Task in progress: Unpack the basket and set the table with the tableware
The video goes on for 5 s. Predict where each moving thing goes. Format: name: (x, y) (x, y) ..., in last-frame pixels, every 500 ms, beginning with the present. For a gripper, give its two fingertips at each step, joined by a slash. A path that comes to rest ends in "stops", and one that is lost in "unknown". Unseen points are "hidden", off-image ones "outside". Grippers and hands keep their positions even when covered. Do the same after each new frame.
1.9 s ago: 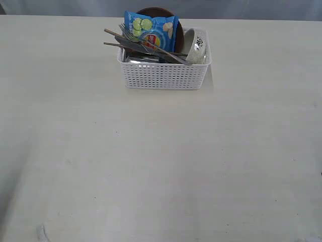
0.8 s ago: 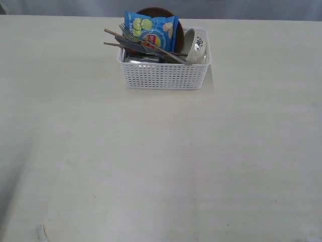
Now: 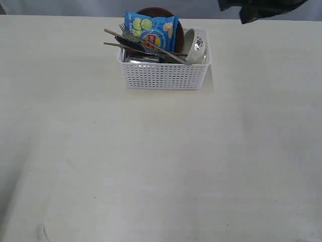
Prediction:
metal fork: (153, 46) (153, 46) (153, 46) (153, 46) (158, 24) (144, 25) (110, 84) (101, 107) (105, 115) (105, 121) (104, 120)
robot's right gripper: (249, 16)/(249, 16) (182, 19)/(182, 19) (151, 25)/(154, 24) (149, 46)/(163, 38) (154, 43)/(156, 42) (121, 25)/(123, 24) (87, 101)/(90, 100) (104, 110)/(107, 110) (106, 122)/(108, 122) (103, 126)/(105, 127) (91, 123)/(109, 125)

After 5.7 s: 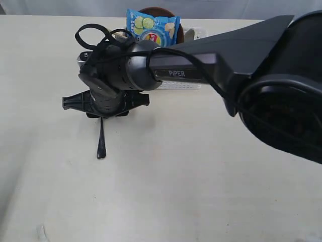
metal table knife: hidden hidden (148, 50) (148, 50) (148, 50) (148, 50) (148, 50) (148, 50) (148, 50) (152, 36) (151, 31)
wooden chopstick: hidden hidden (146, 49) (146, 49) (146, 49) (146, 49) (146, 49) (146, 49) (146, 48) (153, 36) (158, 30)
robot's right gripper: (100, 113)/(118, 112) (103, 109)/(121, 108) (90, 87)/(111, 84) (120, 23)/(138, 11) (130, 48)/(146, 33) (135, 54)/(149, 42) (144, 47)/(144, 47) (138, 51)/(153, 37) (131, 56)/(146, 41) (138, 30)/(140, 28) (141, 21)/(143, 19)

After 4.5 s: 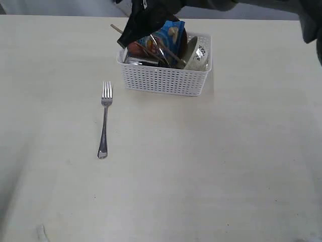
metal table knife: (152, 36) (151, 31) (156, 24) (196, 31) (256, 48) (245, 75) (234, 102) (227, 118) stops
wooden chopstick: (153, 36) (158, 30) (167, 20) (208, 26) (268, 45) (257, 72) (246, 99) (240, 115) stops
robot's right gripper: (138, 30)/(140, 28) (141, 21)/(143, 19) (142, 6)/(145, 4) outside (253, 19)/(256, 19) (236, 103)/(238, 104) (232, 97)/(237, 98) (225, 86)/(237, 91) (220, 110)/(233, 107) (220, 116)/(233, 113) (219, 120)/(232, 118)

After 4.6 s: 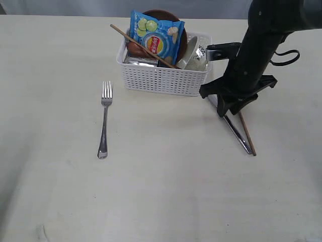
metal table knife: (227, 118) (227, 118) (227, 118) (228, 116) (231, 102) (255, 87) (232, 82) (138, 93) (64, 103) (68, 107) (64, 107)
white plastic basket: (165, 66) (165, 66) (165, 66) (165, 66) (165, 66) (159, 66) (156, 67) stops
robot's right gripper: (219, 115)/(232, 113) (220, 121)/(232, 118) (219, 121)/(231, 118) (223, 119)/(228, 118) (224, 100)/(230, 99) (217, 87)/(223, 87) (221, 54)/(227, 54) (68, 96)/(76, 97) (61, 98)/(68, 98) (67, 104)/(74, 102) (61, 108)/(68, 106)

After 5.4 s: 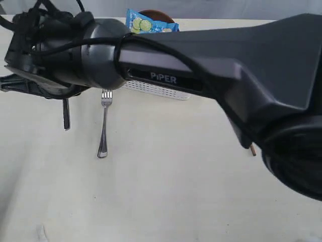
metal table knife: (65, 95) (74, 109) (84, 126) (84, 126) (87, 123) stops
robot's right gripper: (62, 87)/(69, 86) (73, 105)/(80, 105) (80, 123)/(86, 124) (85, 123)/(90, 124) (85, 120)/(90, 120) (68, 108)/(91, 109) (86, 101)/(87, 101) (97, 129)/(97, 129) (92, 136)/(92, 136) (91, 133)/(91, 133) (94, 121)/(94, 121)

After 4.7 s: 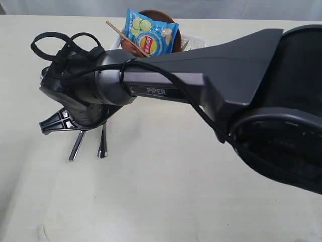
metal fork: (105, 120) (105, 120) (105, 120) (105, 120) (105, 120) (105, 120) (104, 120) (103, 122) (99, 127) stops
robot's right gripper: (95, 123)/(95, 123) (92, 122)/(92, 122) (90, 119)/(90, 119) (105, 100)/(105, 100) (105, 111)/(105, 111) (92, 110)/(106, 108) (103, 120)/(106, 120) (101, 123)/(103, 123) (98, 126)/(100, 126) (98, 125)/(101, 125) (86, 107)/(109, 105)

